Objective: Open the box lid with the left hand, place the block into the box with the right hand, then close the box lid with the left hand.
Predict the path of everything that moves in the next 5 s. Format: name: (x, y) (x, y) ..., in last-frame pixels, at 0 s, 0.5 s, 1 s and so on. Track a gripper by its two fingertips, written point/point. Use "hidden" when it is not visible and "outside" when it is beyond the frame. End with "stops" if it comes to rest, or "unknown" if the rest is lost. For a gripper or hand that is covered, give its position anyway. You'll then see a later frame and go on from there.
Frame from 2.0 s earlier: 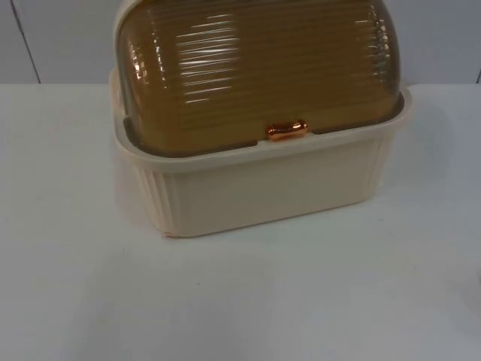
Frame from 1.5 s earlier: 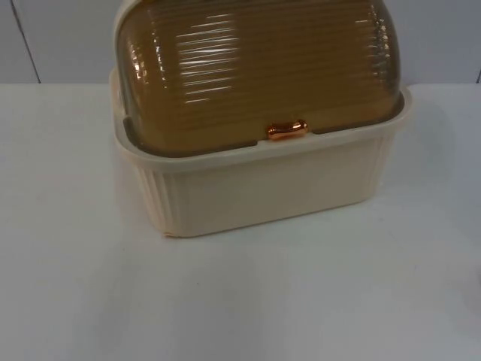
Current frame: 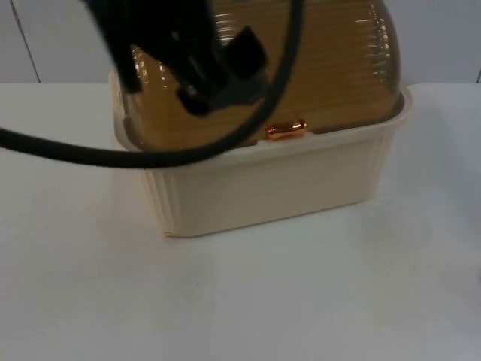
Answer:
translucent amber box lid: (258, 71) (258, 71) (258, 71) (258, 71) (258, 71) (258, 71) (258, 71) (258, 71) (258, 71) (257, 62) (256, 41)
left gripper: (259, 84)/(201, 4) (295, 153)/(277, 53) (299, 152)/(281, 64) (295, 171)/(280, 86) (302, 138)/(299, 125) (313, 150)/(311, 143) (307, 153)/(305, 146) (299, 156)/(298, 149) (299, 145)/(298, 138) (288, 126)/(288, 119) (274, 82)/(273, 74)

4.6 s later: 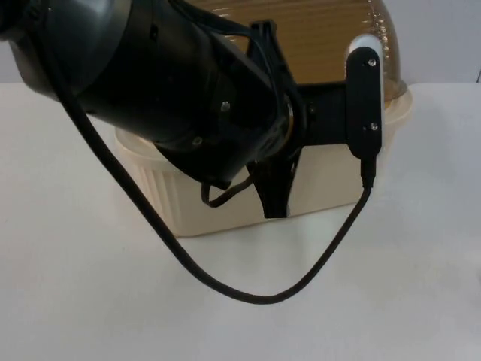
translucent amber box lid: (257, 60) (256, 36) (253, 20) stops
left gripper: (286, 122)/(285, 114) (271, 71)/(270, 64) (249, 28)/(248, 21) (246, 8)/(245, 2) (256, 8)/(254, 2) outside outside outside outside outside outside

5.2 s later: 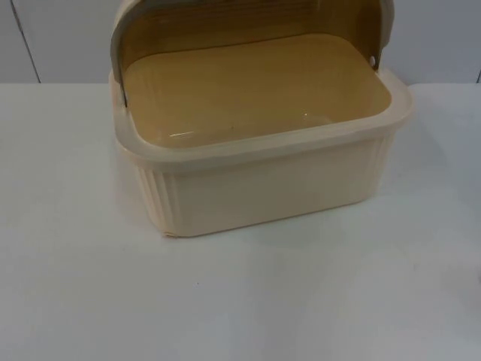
red block: hidden hidden hidden hidden hidden hidden hidden hidden hidden (466, 2) (432, 13)

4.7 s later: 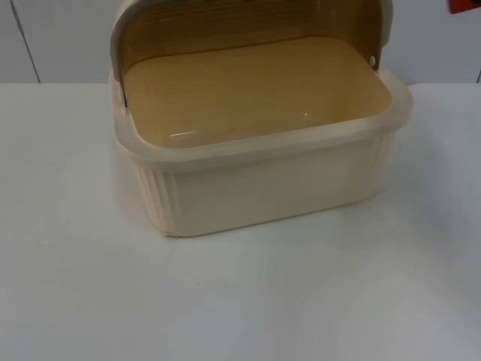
red block: (466, 2) (409, 20) (353, 39) (314, 55) (302, 67) (230, 139) stops
right gripper: outside outside outside (299, 68)/(308, 54) (287, 81)/(296, 66) (254, 81)/(274, 65) (287, 69)/(304, 49) outside outside outside outside

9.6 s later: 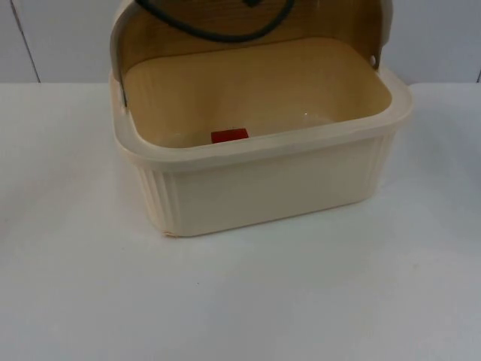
translucent amber box lid: (251, 20) (251, 20) (252, 17) (253, 14) (255, 25) (257, 53) (258, 70) stops
left gripper: outside outside outside outside outside outside (271, 90)/(268, 83) (254, 66)/(250, 60) outside outside outside

